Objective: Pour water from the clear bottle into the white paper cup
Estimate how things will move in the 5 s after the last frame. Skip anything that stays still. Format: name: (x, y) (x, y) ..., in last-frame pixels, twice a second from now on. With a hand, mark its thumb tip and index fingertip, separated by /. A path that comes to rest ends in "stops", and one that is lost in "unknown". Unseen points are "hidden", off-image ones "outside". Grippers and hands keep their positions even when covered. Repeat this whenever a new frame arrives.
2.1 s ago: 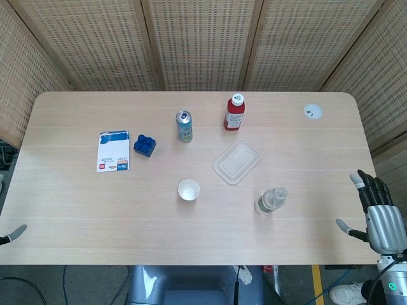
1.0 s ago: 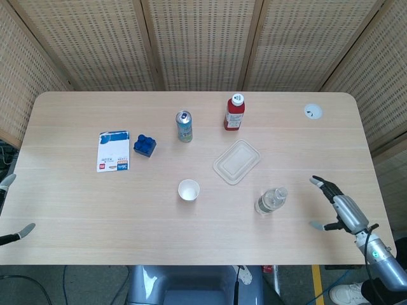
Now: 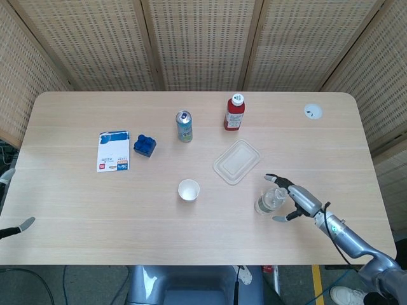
clear plastic water bottle: (270, 201) (270, 201) (270, 202) (266, 199) (263, 186) (253, 175) (243, 172) (234, 171) (233, 170) stops
left robot hand: (34, 219)/(14, 169) (36, 217)/(17, 168) (36, 216)/(17, 167) (35, 216)/(16, 167) (34, 215)/(13, 166) (32, 214)/(12, 165) (32, 213)/(11, 163) stops
right robot hand: (274, 218)/(265, 177) (269, 214)/(263, 173) (264, 215)/(254, 182) (258, 208)/(255, 192) (252, 194)/(251, 179) (249, 184)/(245, 166) (238, 182)/(234, 165) (229, 180)/(225, 165) (227, 178)/(224, 164) (226, 178)/(222, 164) (223, 178)/(219, 164)

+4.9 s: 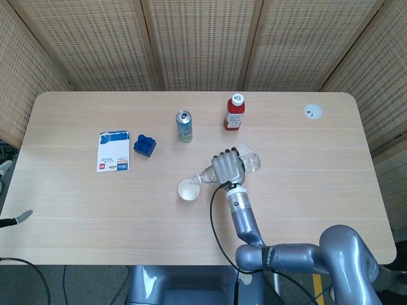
clear plastic water bottle: (230, 168) (230, 168) (231, 168) (230, 168) (227, 170) (231, 171) (241, 174) (250, 175) (255, 176) (258, 178) (258, 179)
left robot hand: (32, 211)/(11, 161) (32, 211)/(11, 161) (31, 210)/(11, 161) (31, 210)/(10, 161) (31, 211)/(11, 161) (33, 212)/(13, 162) (35, 213)/(16, 163) (36, 214)/(17, 164) stops
right robot hand: (223, 178)/(219, 164) (223, 178)/(219, 163) (224, 178)/(220, 163) (224, 178)/(220, 163) (223, 179)/(218, 162) (224, 182)/(222, 161) (232, 181)/(233, 165) (239, 180)/(241, 166) (245, 180)/(247, 166) (249, 181)/(251, 168) (249, 184)/(253, 156)

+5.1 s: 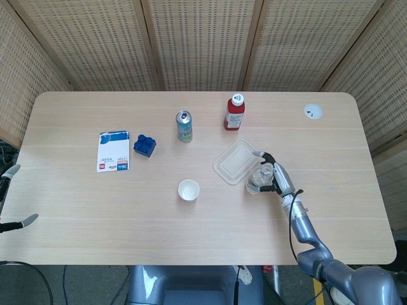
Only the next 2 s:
right robot hand: (249, 184)/(254, 153) (250, 185)/(257, 147) (252, 189)/(258, 148) (262, 194)/(263, 152) (275, 189)/(273, 148)

